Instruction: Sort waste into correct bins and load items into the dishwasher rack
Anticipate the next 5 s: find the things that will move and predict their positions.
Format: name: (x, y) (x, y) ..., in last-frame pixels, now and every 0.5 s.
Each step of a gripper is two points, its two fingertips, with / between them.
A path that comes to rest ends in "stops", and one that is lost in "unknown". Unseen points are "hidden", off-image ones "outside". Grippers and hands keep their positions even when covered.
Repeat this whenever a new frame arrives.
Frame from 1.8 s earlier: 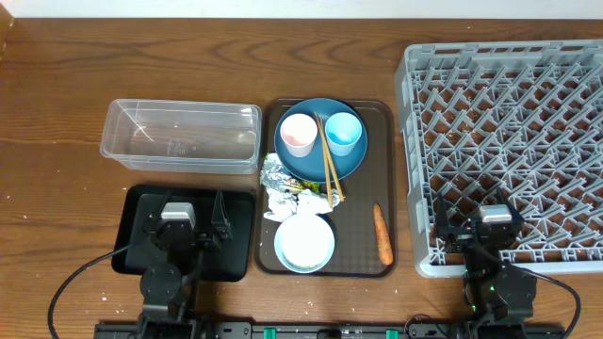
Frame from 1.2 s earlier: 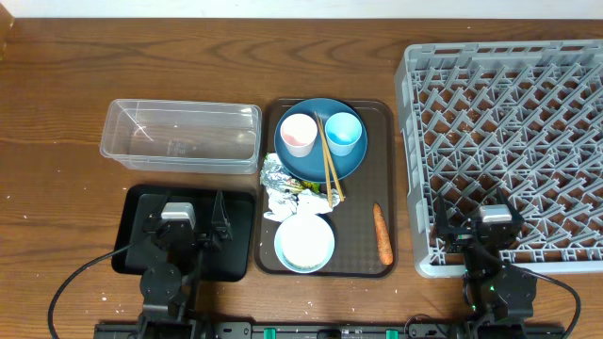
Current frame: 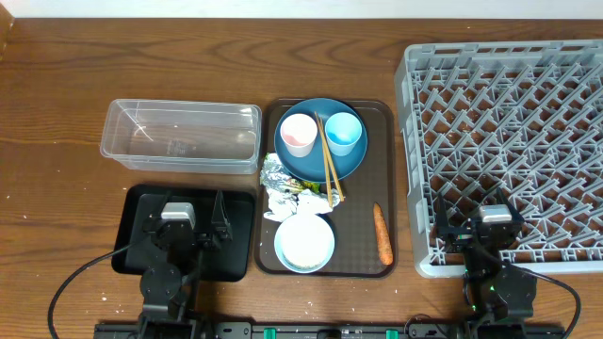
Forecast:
robot's left gripper: (172, 193)/(219, 192) (172, 193)/(219, 192) (172, 193)/(219, 192) (172, 193)/(219, 192) (203, 190)/(246, 200) (269, 219)/(285, 246) (270, 217)/(286, 237) (300, 193)/(313, 197) (256, 221)/(280, 210) (212, 210)/(236, 203) (283, 223)/(296, 224)

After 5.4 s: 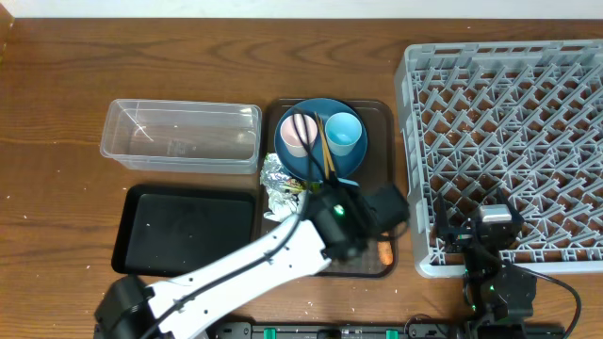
light blue bowl: hidden hidden (304, 243) (304, 243) (304, 243) (302, 243) (289, 241) (262, 230) (235, 218) (209, 207) (187, 203)
white rice: hidden hidden (304, 245) (304, 245) (304, 245) (302, 245) (290, 244) (263, 233) (235, 222) (213, 214) hidden
crumpled white napkin: (317, 203) (317, 203) (317, 203) (317, 203) (317, 203) (315, 204) (311, 208) (311, 215) (312, 222) (312, 228) (312, 228)
robot's left gripper: (317, 240)/(333, 243) (333, 248)/(350, 253) (332, 248)/(349, 252) (328, 247)/(343, 250) (325, 246)/(335, 248) (328, 248)/(330, 248) (320, 250)/(321, 250) (306, 240)/(307, 240) (252, 216)/(254, 216) (237, 204)/(238, 204) (219, 199)/(220, 198)

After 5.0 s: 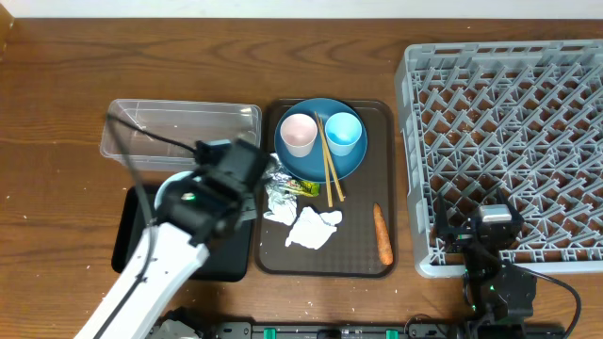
light blue bowl: (187, 203) (187, 209) (188, 210) (193, 215) (206, 217) (207, 218) (213, 219) (215, 220) (213, 214) (209, 205) (206, 207)
white rice: hidden (185, 216) (183, 219) (185, 225) (193, 233) (190, 243) (191, 247) (194, 248) (196, 246) stops
robot's left gripper: (219, 199)/(220, 198) (213, 203)/(214, 203) (197, 199)/(197, 199) (206, 211)/(207, 210) (206, 203)/(206, 202) (205, 205)/(205, 204) (208, 205)/(208, 204) (209, 206)/(209, 205) (209, 203)/(209, 203) (203, 194)/(203, 194) (199, 191)/(199, 190)

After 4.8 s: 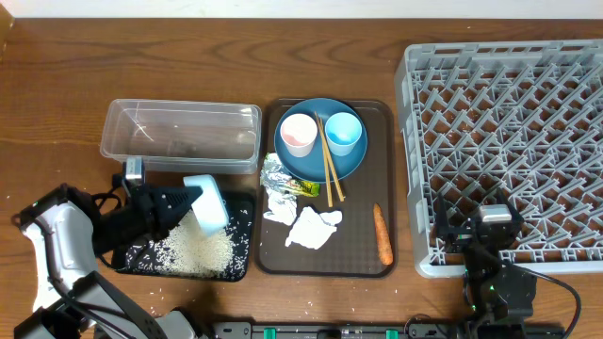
light blue bowl: (206, 204) (205, 210) (206, 210) (196, 213) (189, 228) (205, 236) (240, 240) (292, 245) (338, 251) (350, 248) (350, 247)
robot's left gripper: (200, 191)/(200, 190) (201, 196)/(200, 195) (202, 197)/(202, 197) (196, 201)/(196, 200) (195, 218)/(196, 218) (227, 228)/(227, 227) (260, 235)/(260, 235) (315, 247)/(316, 247) (365, 268)/(366, 268) (370, 263)/(371, 264) (363, 261)/(374, 266)

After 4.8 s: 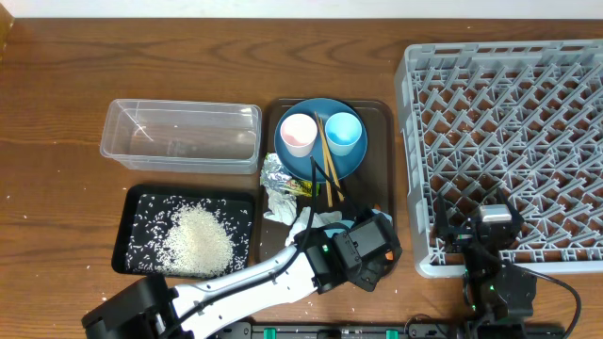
crumpled white napkin: (312, 228) (312, 228) (312, 228) (312, 228) (312, 228) (312, 228) (310, 227) (296, 212) (250, 167) (205, 130) hidden
robot's left gripper: (367, 263)/(369, 264) (357, 259)/(373, 266) (283, 223)/(300, 225) (281, 229)/(298, 230) (287, 234)/(308, 235) (290, 230)/(311, 231) (292, 234)/(302, 234) (290, 234)/(291, 234) (233, 172)/(234, 172) (202, 135)/(203, 134) (189, 141)/(207, 131)

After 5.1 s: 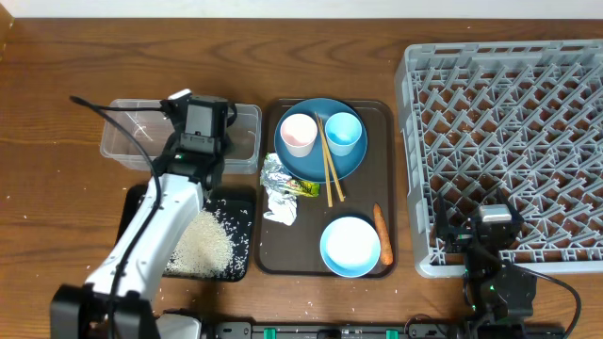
robot's left gripper: (187, 141)/(208, 130) (228, 190)/(250, 180) (238, 206)/(267, 193) (247, 218)/(283, 204) (281, 212)/(303, 209) (273, 204)/(296, 203) (271, 204)/(295, 203) (275, 209)/(297, 208) (283, 214)/(287, 214) (277, 215)/(281, 215) (263, 194)/(267, 194)

